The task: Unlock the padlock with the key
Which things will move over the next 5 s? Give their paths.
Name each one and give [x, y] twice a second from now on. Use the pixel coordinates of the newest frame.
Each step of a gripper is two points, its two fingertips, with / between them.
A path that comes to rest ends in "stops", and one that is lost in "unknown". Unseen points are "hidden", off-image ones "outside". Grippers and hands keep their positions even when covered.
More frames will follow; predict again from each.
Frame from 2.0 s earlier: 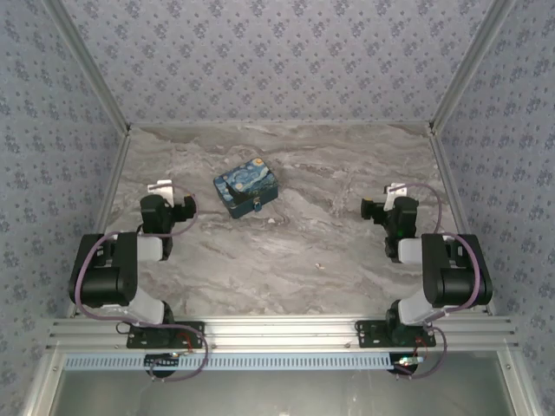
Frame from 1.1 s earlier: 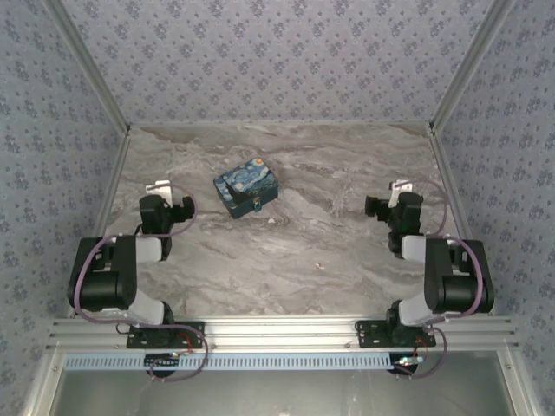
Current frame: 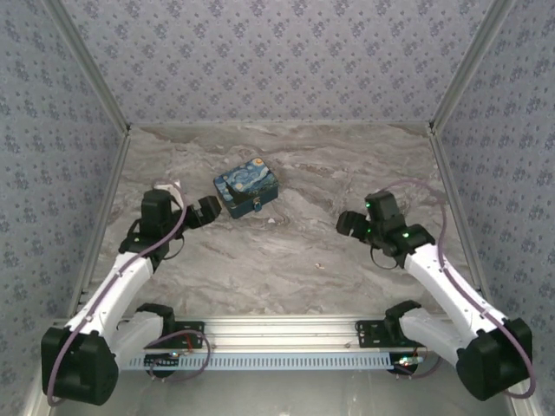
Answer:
small metal key: [318, 265] [318, 265] [318, 265] [318, 265] [318, 265] [318, 265] [317, 265] hidden hidden [301, 188] [299, 188]
robot's left gripper: [192, 210]/[216, 201] [205, 214]/[228, 205] [207, 213]/[231, 205] [207, 213]/[231, 205] [207, 212]/[230, 204] [207, 212]/[230, 204] [207, 213]/[230, 205] [218, 202]/[242, 202] [255, 192]/[274, 210] [278, 182]/[292, 200] [291, 186]/[299, 198]
robot's right gripper: [343, 223]/[368, 231] [316, 251]/[333, 252] [314, 259]/[328, 259] [314, 264]/[325, 264] [313, 264]/[322, 264] [313, 264]/[320, 265] [314, 265]/[315, 265] [310, 239]/[311, 239] [312, 191]/[312, 191] [305, 186]/[305, 187] [301, 188]/[301, 188]

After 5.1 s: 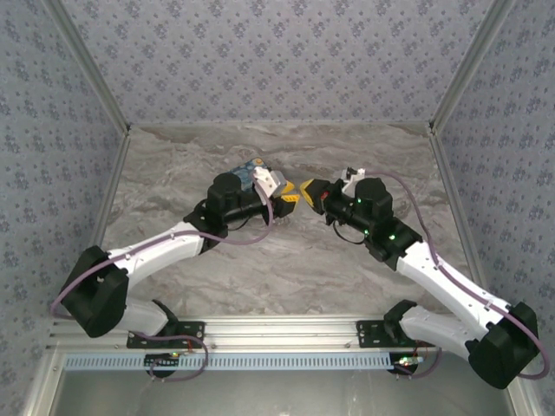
small metal key: [299, 188] [301, 186] [300, 188] [293, 199] [280, 208] [270, 217] [271, 217] [270, 216] [272, 216] [277, 203] [270, 188]
robot's left gripper: [294, 188]/[299, 197] [297, 187]/[301, 194] [300, 188]/[301, 190] [294, 200]/[294, 200] [271, 215]/[271, 215] [262, 222]/[262, 222] [262, 223]/[262, 223] [262, 220]/[262, 220] [263, 219]/[264, 220] [248, 191]/[262, 211] [255, 176]/[266, 183]
robot's right gripper: [302, 186]/[302, 187] [304, 185]/[304, 185] [304, 186]/[304, 186] [318, 186]/[322, 193] [311, 212]/[326, 200] [282, 236]/[287, 214] [270, 225]/[273, 212] [268, 218]/[269, 215] [272, 216]/[273, 216] [280, 202]/[280, 202] [273, 189]/[273, 188]

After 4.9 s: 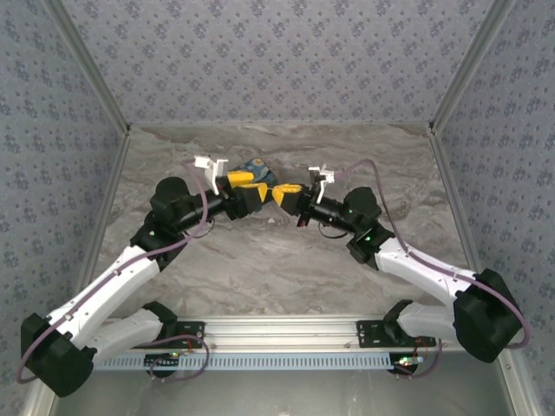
small metal key: [271, 189] [269, 183] [267, 180] [269, 181] [271, 188] [271, 190] [270, 191] [277, 195] [284, 198] [300, 205] [309, 207]
robot's left gripper: [253, 176]/[266, 186] [262, 178]/[269, 183] [265, 178]/[265, 178] [265, 177]/[265, 177] [268, 188]/[268, 188] [268, 189]/[268, 189] [268, 189]/[268, 189] [267, 190]/[268, 191] [241, 168]/[260, 172] [254, 169]/[276, 167] [267, 180]/[290, 180]
robot's right gripper: [275, 191]/[275, 190] [269, 185]/[269, 185] [267, 184]/[267, 184] [277, 190]/[280, 184] [273, 194]/[273, 185] [269, 199]/[269, 191] [269, 199]/[269, 195] [271, 198]/[271, 197] [286, 201]/[286, 200] [303, 208]/[303, 208] [312, 210]/[312, 210]

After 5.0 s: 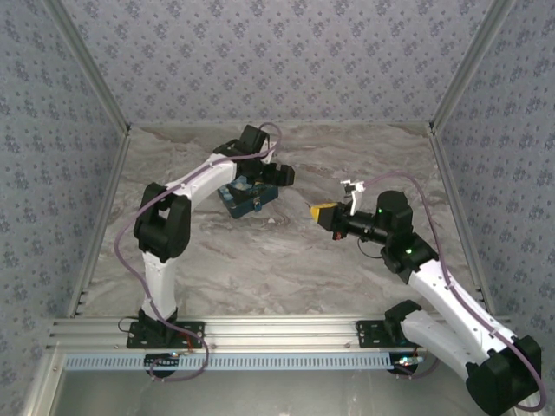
small metal key: [310, 207] [321, 202] [343, 199] [354, 201] [353, 205] [338, 214] [327, 216] [316, 211] [307, 201] [304, 199] [302, 199]
blue Starry Night tin box: [246, 188] [256, 191] [278, 204] [292, 213] [294, 206] stops
small blue padlock: [258, 206] [257, 209] [257, 217] [271, 224] [278, 221] [278, 220] [278, 220] [278, 220] [278, 220] [278, 220] hidden
robot's left gripper: [267, 180]/[290, 181] [273, 191]/[296, 194] [280, 213]/[303, 217] [297, 217]/[320, 221] [301, 208]/[324, 213] [269, 199]/[292, 207] [260, 221]/[280, 229] [266, 224]/[282, 231] [266, 217]/[282, 224] [270, 221]/[283, 227] [271, 221]/[284, 227]
robot's right gripper: [312, 210]/[313, 210] [325, 206]/[326, 206] [348, 204]/[348, 204] [355, 207]/[355, 207] [355, 209]/[356, 209] [341, 220]/[341, 220] [329, 222]/[329, 222] [319, 217]/[320, 217] [309, 204]/[309, 205] [306, 202]/[306, 202] [300, 205]/[301, 205]

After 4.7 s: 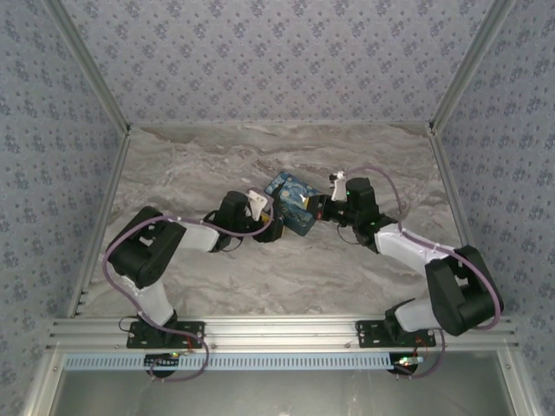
small metal key: [304, 198] [301, 200] [299, 201] [297, 202] [297, 202] [300, 200] [304, 199] [307, 220] [310, 242] [308, 241] [305, 236]
small blue padlock: [278, 220] hidden hidden hidden hidden hidden hidden hidden [293, 223] stops
robot's left gripper: [270, 221]/[283, 228] [272, 220]/[284, 227] [275, 217]/[286, 223] [277, 218]/[285, 223] [279, 220]/[286, 224] [282, 222]/[286, 225] [281, 226]/[285, 227] [286, 231]/[290, 230] [292, 233]/[295, 231] [295, 229]/[298, 228] [296, 229]/[299, 227]
robot's right gripper: [305, 202]/[305, 202] [299, 207]/[300, 207] [299, 207]/[300, 207] [299, 207]/[299, 207] [299, 207]/[299, 207] [299, 207]/[299, 208] [305, 202]/[306, 202] [316, 241]/[316, 241] [314, 249]/[314, 248] [309, 247]/[309, 247] [306, 240]/[307, 239]

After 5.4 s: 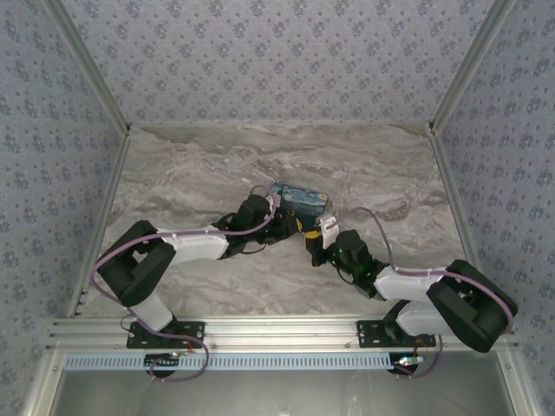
small metal key: [304, 233] [304, 232] [304, 229] [302, 226] [301, 223] [300, 220] [300, 220] [298, 226] [292, 234] [284, 236] [278, 237]
blue Starry Night tin box: [297, 210] [297, 210] [297, 209] [295, 206] [294, 204] [289, 203] [286, 202] [283, 205] [280, 208] [277, 210] [274, 211]
small blue padlock: [296, 221] [296, 221] [296, 219] [295, 216] [294, 214] [293, 212] [293, 213] [292, 222] [285, 230] [279, 231] [275, 231]
robot's left gripper: [296, 228]/[299, 227] [296, 228]/[299, 227] [296, 227]/[300, 225] [296, 225]/[299, 223] [296, 222]/[299, 220] [296, 220]/[299, 218] [294, 221]/[299, 218] [284, 232]/[297, 225] [255, 234]/[268, 227] [262, 235]/[268, 229] [270, 240]/[276, 233]
robot's right gripper: [306, 236]/[306, 235] [306, 235]/[306, 235] [305, 232]/[306, 232] [304, 229]/[304, 229] [302, 226]/[302, 226] [300, 222]/[301, 222] [300, 223]/[300, 223] [298, 232]/[298, 232] [291, 236]/[291, 236] [282, 241]/[282, 241] [278, 240]/[279, 240]

